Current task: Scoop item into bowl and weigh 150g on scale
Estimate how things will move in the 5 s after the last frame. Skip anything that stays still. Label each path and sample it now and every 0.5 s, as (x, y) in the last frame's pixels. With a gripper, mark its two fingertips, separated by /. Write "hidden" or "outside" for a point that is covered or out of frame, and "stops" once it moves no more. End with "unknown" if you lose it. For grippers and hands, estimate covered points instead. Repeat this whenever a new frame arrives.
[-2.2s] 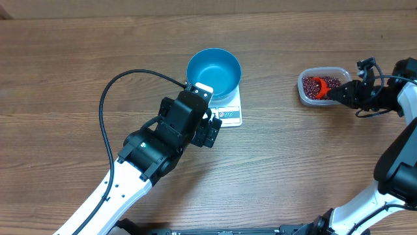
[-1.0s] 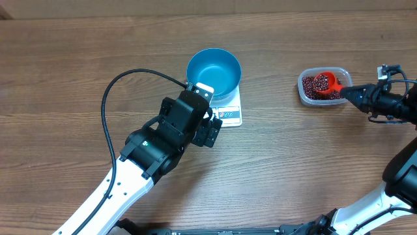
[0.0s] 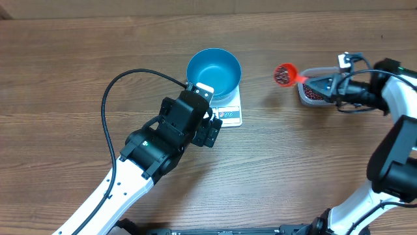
orange measuring scoop: (290, 76) (259, 68) (234, 62) (226, 60) (224, 59) (226, 55) hidden hidden hidden hidden hidden
robot's right gripper: (306, 83)/(306, 83) (273, 73)/(273, 73) (248, 66)/(248, 66) (238, 65)/(238, 65) (238, 65)/(238, 65) (241, 60)/(241, 60) (244, 67)/(244, 67) (283, 51)/(283, 51) (329, 66)/(329, 66) (341, 84)/(341, 84) (333, 89)/(333, 89)

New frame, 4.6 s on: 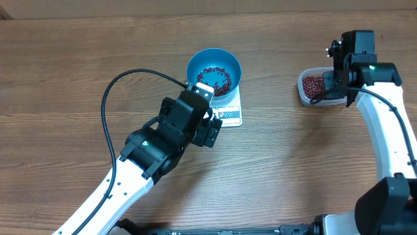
robot's right gripper: (340, 84)/(340, 84) (332, 87)/(332, 87) (329, 98)/(329, 98) (319, 98)/(319, 98) (317, 98)/(317, 98) (326, 97)/(326, 97) (323, 97)/(323, 97) (323, 98)/(323, 98) (322, 100)/(322, 100) (332, 98)/(332, 98) (334, 96)/(334, 96)

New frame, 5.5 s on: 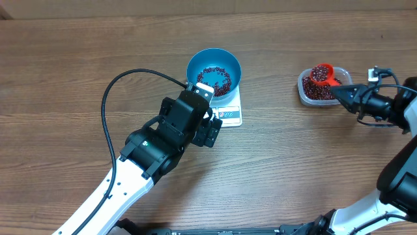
orange measuring scoop: (325, 76) (285, 70) (249, 59) (230, 64) (229, 62) (227, 61) (225, 60) (225, 58) (269, 37) (332, 73) (330, 80)
robot's right gripper: (331, 90)/(331, 90) (292, 86)/(292, 86) (261, 74)/(261, 74) (239, 77)/(239, 77) (239, 74)/(239, 74) (239, 70)/(239, 70) (239, 69)/(239, 69) (240, 68)/(240, 68) (277, 53)/(277, 53) (333, 88)/(333, 88) (332, 93)/(332, 93)

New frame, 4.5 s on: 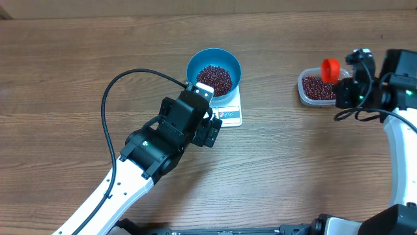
orange measuring scoop: (332, 73) (330, 80) (331, 78) (331, 78) (329, 87) (328, 87) (331, 88) (339, 86) (333, 88) (325, 89) (323, 89)
robot's right gripper: (333, 88)/(333, 88) (332, 93)/(332, 93) (330, 90)/(333, 90) (331, 87)/(334, 87) (332, 84)/(336, 84) (335, 82)/(335, 82) (338, 84)/(338, 84) (346, 82)/(346, 82) (334, 87)/(334, 87) (324, 87)/(324, 87) (328, 88)/(328, 88)

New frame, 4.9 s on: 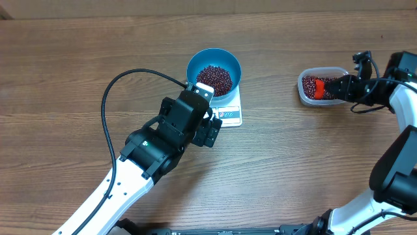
orange measuring scoop: (323, 89) (325, 89) (327, 90) (330, 90) (334, 84) (333, 77) (324, 68) (275, 70) (254, 68) (246, 64) (232, 66)
robot's right gripper: (325, 87)/(325, 87) (335, 92)/(335, 92) (338, 95)/(338, 95) (346, 94)/(346, 94) (348, 91)/(348, 91) (358, 86)/(358, 86) (346, 77)/(346, 77) (297, 75)/(297, 75) (275, 70)/(275, 70) (264, 66)/(264, 66) (249, 67)/(249, 67)

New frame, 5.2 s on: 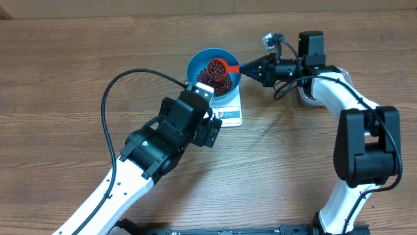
orange measuring scoop: (223, 69) (222, 65) (220, 61) (222, 60) (224, 59) (227, 58) (227, 60) (225, 60) (228, 57) (289, 43) (334, 71)
robot's right gripper: (241, 69)/(241, 69) (237, 67)/(237, 67) (238, 63)/(238, 63) (249, 57)/(249, 57) (248, 60)/(248, 60) (247, 61)/(247, 61) (247, 63)/(247, 63) (246, 63)/(246, 63) (247, 60)/(247, 60) (294, 39)/(294, 39) (347, 74)/(347, 74)

